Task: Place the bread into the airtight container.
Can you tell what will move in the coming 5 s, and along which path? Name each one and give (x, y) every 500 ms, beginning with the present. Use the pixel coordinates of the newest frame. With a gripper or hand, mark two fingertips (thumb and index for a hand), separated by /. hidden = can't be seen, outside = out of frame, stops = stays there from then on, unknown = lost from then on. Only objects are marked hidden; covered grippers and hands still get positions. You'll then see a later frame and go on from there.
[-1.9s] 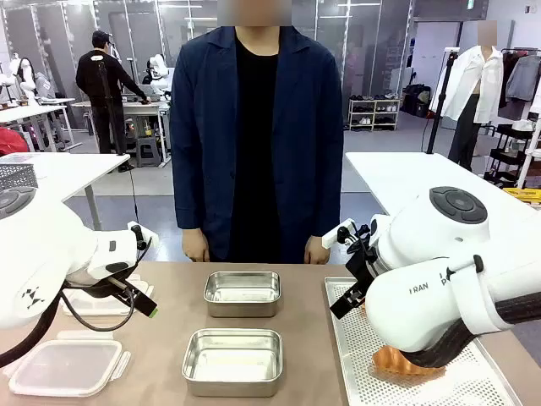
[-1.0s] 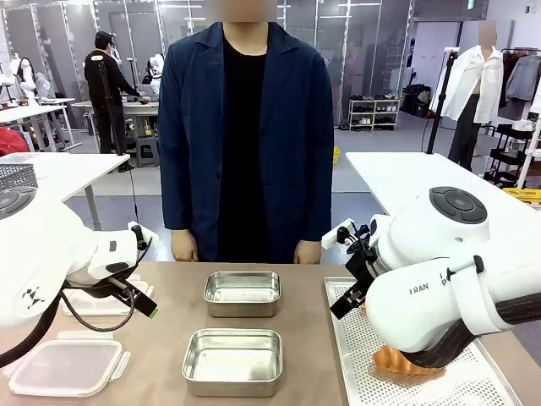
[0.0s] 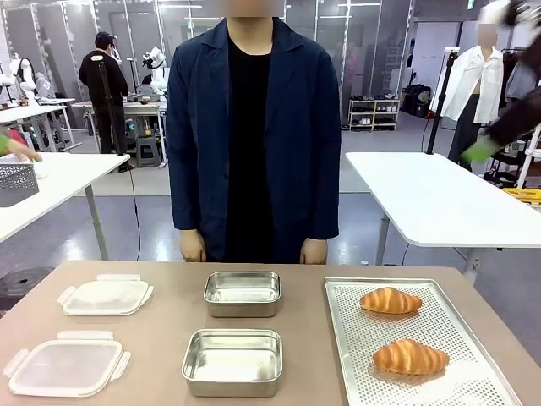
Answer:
robot's left gripper: (26, 164)/outside outside stops
robot's right gripper: (491, 145)/(457, 164) outside outside outside (477, 204)/(514, 241) (430, 275)/(451, 312) (414, 304)/(430, 341) (410, 320)/(423, 355) (411, 340)/(423, 375) (405, 350)/(411, 374) (407, 353)/(409, 361)

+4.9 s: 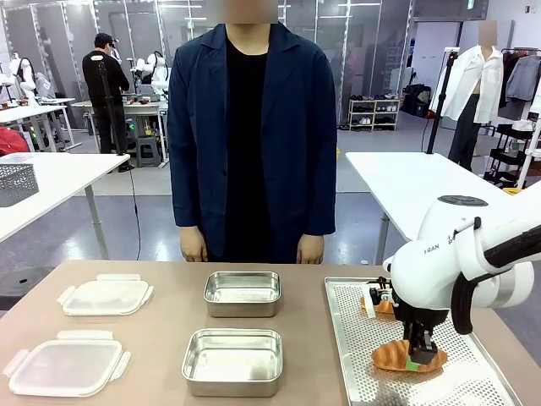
large croissant: (408, 356) (403, 330) (338, 326) (274, 323) (244, 331) (240, 351) (238, 364) stops
hand on the left: (206, 261)/(200, 263) (206, 261)/(200, 263) (205, 260)/(199, 263) (204, 259)/(198, 262) (204, 259)/(198, 262) (204, 260)/(198, 263) (205, 261)/(200, 263) (212, 261)/(206, 263) (221, 261)/(215, 263) (215, 256)/(211, 260) (209, 251)/(207, 258)
hand on the right: (298, 261)/(303, 265) (298, 261)/(303, 265) (297, 261)/(303, 265) (297, 261)/(303, 265) (297, 261)/(303, 265) (298, 261)/(303, 265) (299, 261)/(304, 265) (306, 261)/(311, 265) (310, 261)/(315, 265) (293, 256)/(297, 262) (276, 250)/(278, 259)
robot's right gripper: (408, 354)/(410, 365) (401, 328)/(402, 336) (344, 298)/(343, 306) (255, 321)/(252, 331) (242, 331)/(240, 340) (242, 326)/(232, 358) (240, 320)/(227, 352) (239, 318)/(226, 350) (239, 318)/(226, 350) (239, 318)/(226, 350) (269, 280)/(254, 309)

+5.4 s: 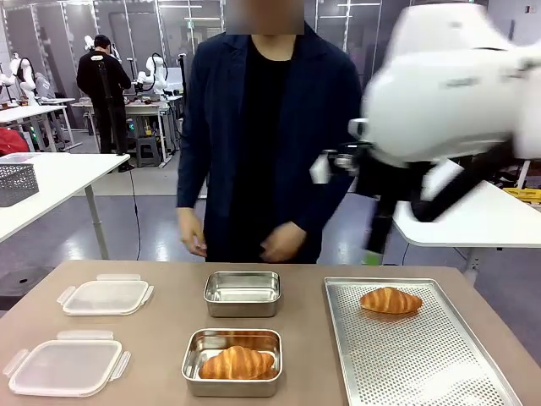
large clear plastic lid: (67, 366) (73, 350) (103, 322) (194, 303) (232, 355) stops
hand on the left: (205, 247)/(205, 255) (112, 294)/(102, 307) (59, 319)/(47, 333) (144, 301)/(141, 310) (186, 342)/(168, 353) (209, 330)/(205, 365) (218, 340)/(208, 384) (211, 312)/(194, 340) (205, 244)/(197, 251) (205, 256)/(199, 261) (201, 260)/(195, 264)
hand on the right: (263, 245)/(264, 257) (188, 288)/(185, 306) (153, 310)/(149, 332) (242, 297)/(253, 314) (266, 342)/(284, 364) (248, 325)/(236, 370) (256, 349)/(246, 386) (281, 319)/(285, 341) (315, 239)/(321, 248) (292, 244)/(296, 251) (286, 262)/(293, 266)
robot's right gripper: (368, 234)/(355, 263) (440, 256)/(444, 289) (437, 255)/(441, 288) (402, 241)/(409, 272) (525, 238)/(520, 263) outside outside outside outside (484, 204)/(487, 234) (414, 234)/(423, 262)

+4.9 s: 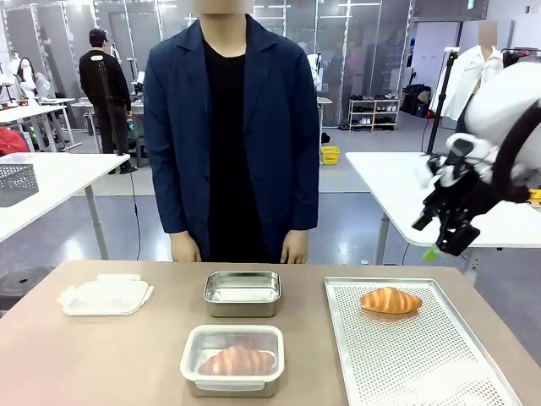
small croissant: (391, 301) (391, 301) (391, 301) (391, 301) (391, 301) (391, 301) (391, 302) (391, 295) (353, 271) (312, 254) (263, 263)
hand on the left: (200, 261)/(194, 264) (205, 260)/(200, 263) (222, 260)/(217, 263) (220, 259)/(215, 263) (208, 260)/(202, 263) (202, 260)/(196, 263) (204, 260)/(198, 263) stops
hand on the right: (282, 261)/(289, 266) (303, 262)/(308, 266) (309, 262)/(315, 266) (313, 262)/(319, 266) (292, 262)/(297, 265) (291, 261)/(297, 265) (293, 261)/(299, 265) stops
robot's right gripper: (417, 228)/(426, 256) (403, 249)/(410, 278) (388, 268)/(394, 296) (380, 272)/(387, 299) (385, 280)/(392, 306) (385, 286)/(392, 312) (390, 300)/(392, 306) (389, 292)/(391, 301) (370, 261)/(371, 266) (311, 251)/(311, 257) (262, 262)/(262, 267)

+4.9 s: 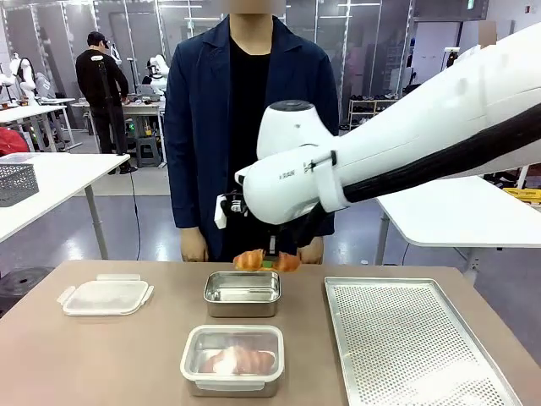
small croissant: (266, 261) (251, 268) (248, 277) (246, 279) (245, 283) (244, 288) stops
small clear plastic lid: (106, 296) (106, 296) (106, 296) (106, 296) (106, 296) (106, 296) (106, 296) (106, 296) (106, 296) (114, 289) (127, 278)
hand on the left: (207, 260)/(201, 263) (207, 260)/(201, 263) (208, 260)/(202, 263) (208, 260)/(202, 263) (208, 260)/(202, 263) (209, 260)/(203, 263) (209, 260)/(203, 263) (208, 260)/(202, 263) (199, 259)/(190, 263) (156, 264)/(146, 269) (94, 273)/(85, 280)
hand on the right: (298, 261)/(303, 265) (298, 261)/(303, 266) (298, 262)/(304, 266) (299, 262)/(305, 266) (299, 262)/(305, 266) (300, 262)/(305, 266) (300, 262)/(305, 266) (299, 262)/(305, 266) (284, 261)/(289, 265) (234, 263)/(236, 272) (168, 268)/(164, 284)
robot's right gripper: (267, 260)/(267, 266) (251, 267)/(251, 272) (249, 273)/(248, 283) (248, 270)/(245, 287) (245, 265)/(241, 291) (247, 265)/(242, 291) (247, 265)/(242, 291) (239, 259)/(234, 284) (302, 219)/(289, 240) (413, 185)/(387, 202) (535, 99)/(487, 115)

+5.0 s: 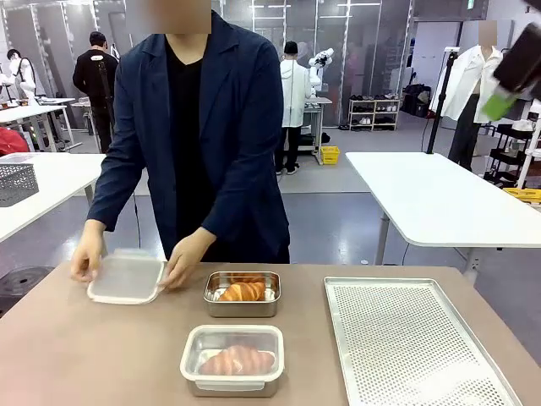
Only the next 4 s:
small clear plastic lid: (127, 278) (199, 258) (242, 282) (242, 287) stops
hand on the left: (94, 273)/(85, 280) (160, 258)/(159, 266) (206, 279)/(192, 291) (217, 280)/(193, 303) (230, 276)/(204, 309) (213, 276)/(199, 311) (205, 272)/(199, 298) (218, 264)/(212, 278) (229, 257)/(222, 262)
hand on the right: (168, 268)/(164, 284) (238, 250)/(239, 262) (279, 272)/(286, 285) (269, 276)/(278, 298) (256, 280)/(269, 309) (266, 274)/(279, 307) (283, 267)/(294, 293) (295, 264)/(304, 278) (304, 262)/(312, 266)
robot's right gripper: (535, 99)/(487, 115) outside/(528, 99) outside/(523, 100) stops

